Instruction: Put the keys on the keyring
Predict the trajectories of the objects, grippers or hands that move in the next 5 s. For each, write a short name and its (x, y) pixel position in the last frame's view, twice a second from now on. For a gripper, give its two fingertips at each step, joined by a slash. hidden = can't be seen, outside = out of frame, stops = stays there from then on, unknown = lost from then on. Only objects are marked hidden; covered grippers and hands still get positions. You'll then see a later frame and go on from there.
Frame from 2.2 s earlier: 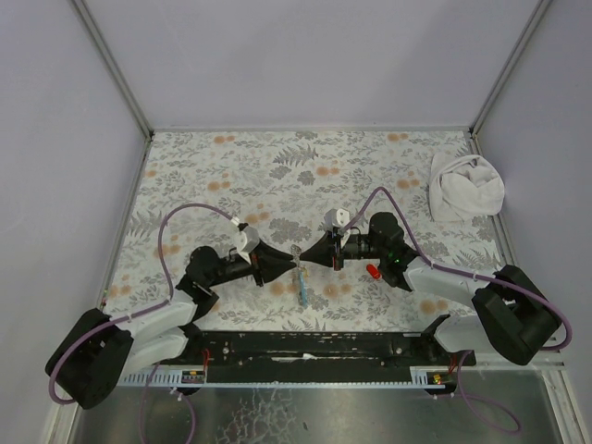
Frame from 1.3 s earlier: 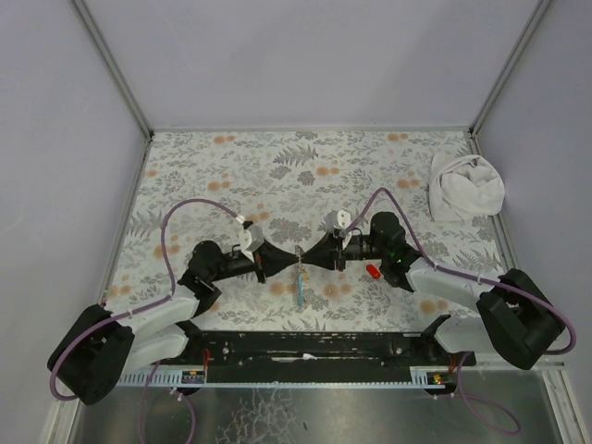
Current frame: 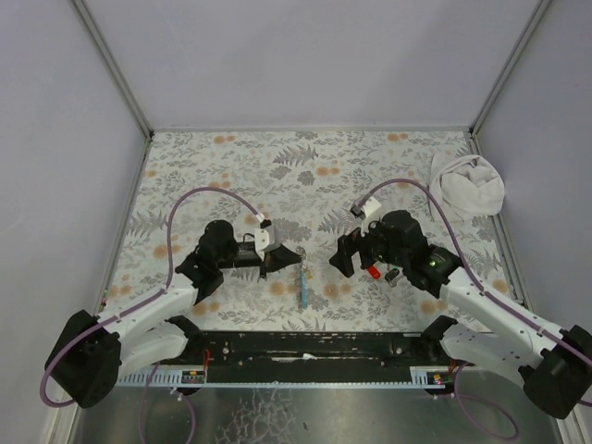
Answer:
key with red tag: (373, 271) (374, 272) (375, 274) hidden hidden hidden (363, 266) (360, 269) (357, 272) stops
robot's right gripper: (330, 260)/(352, 242) (346, 268)/(373, 257) (352, 277)/(380, 268) (350, 276)/(373, 272) (336, 281)/(353, 277) (354, 267)/(369, 263) (364, 262)/(371, 260) (362, 263)/(365, 262) (357, 267)/(360, 266) stops

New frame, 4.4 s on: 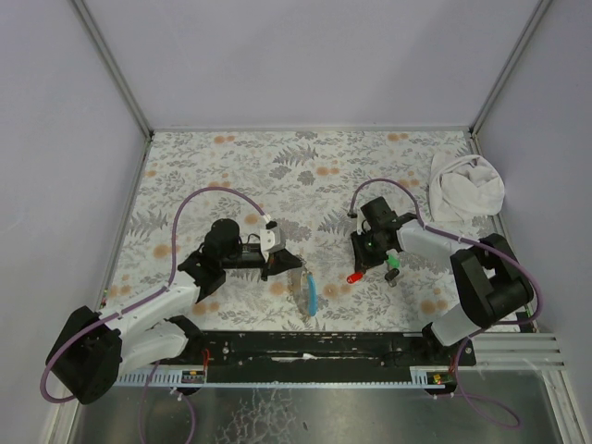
key with red tag: (356, 276) (354, 275) (352, 275) (350, 274) (348, 273) (348, 274) (348, 273) (349, 271) (344, 270) (332, 270) (329, 271)
robot's right gripper: (356, 270)/(360, 270) (358, 270)/(358, 270) (354, 268)/(355, 268) (347, 263)/(355, 260) (347, 271)/(356, 267) (345, 272)/(350, 268) (347, 273)/(352, 269) (352, 267)/(352, 267) (345, 259)/(345, 259) (327, 263)/(327, 263) (324, 265)/(324, 265)

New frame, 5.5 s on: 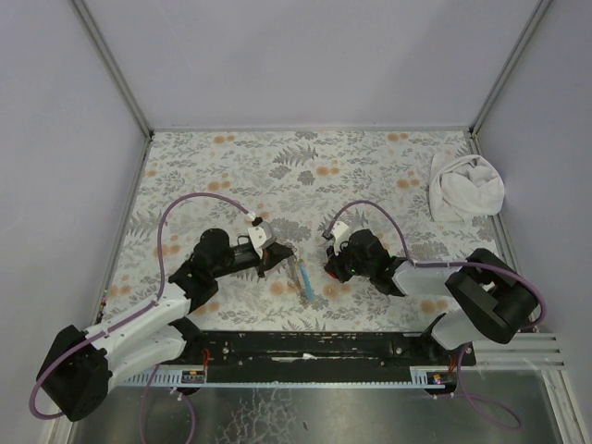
key with red tag: (330, 272) (334, 272) (337, 272) (337, 272) (337, 272) (337, 272) (337, 270) (333, 263) (323, 257) (315, 253) (315, 261)
robot's left gripper: (295, 252)/(295, 252) (293, 250)/(293, 250) (293, 249)/(293, 249) (293, 249)/(293, 249) (293, 249)/(293, 249) (293, 249)/(293, 249) (293, 249)/(293, 249) (294, 252)/(294, 252) (297, 257)/(297, 257) (301, 259)/(301, 259) (306, 260)/(306, 260)
robot's right gripper: (326, 268)/(326, 267) (329, 264)/(338, 258) (333, 266)/(342, 261) (333, 264)/(339, 261) (334, 267)/(338, 266) (333, 266)/(337, 265) (335, 266)/(335, 266) (334, 255)/(334, 255) (324, 244)/(324, 244) (314, 248)/(314, 248) (314, 259)/(314, 259)

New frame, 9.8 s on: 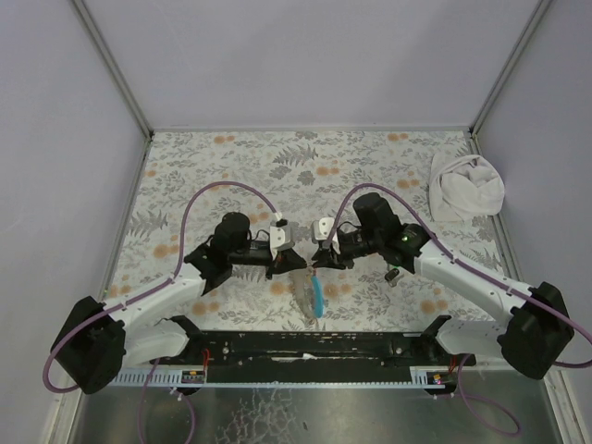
keyring with blue handle: (309, 294) (308, 294) (309, 290) (308, 285) (308, 280) (308, 276) (310, 272) (312, 271) (313, 269) (315, 272) (316, 274)
key with red tag: (314, 271) (314, 271) (313, 269) (313, 267) (311, 261) (308, 256) (309, 253) (311, 253) (313, 253) stops
robot's left gripper: (308, 266)/(308, 266) (307, 265)/(307, 265) (307, 262)/(307, 262) (306, 257)/(306, 257) (303, 253)/(303, 253) (304, 248)/(304, 248) (306, 249)/(306, 249) (307, 249)/(307, 250) (301, 248)/(304, 253) (308, 244)/(312, 250) (311, 249)/(312, 250)
robot's right gripper: (313, 266)/(312, 260) (317, 266)/(317, 259) (314, 267)/(314, 260) (312, 261)/(312, 261) (310, 259)/(310, 259) (307, 256)/(307, 255) (308, 252)/(309, 248) (310, 252)/(310, 252) stops

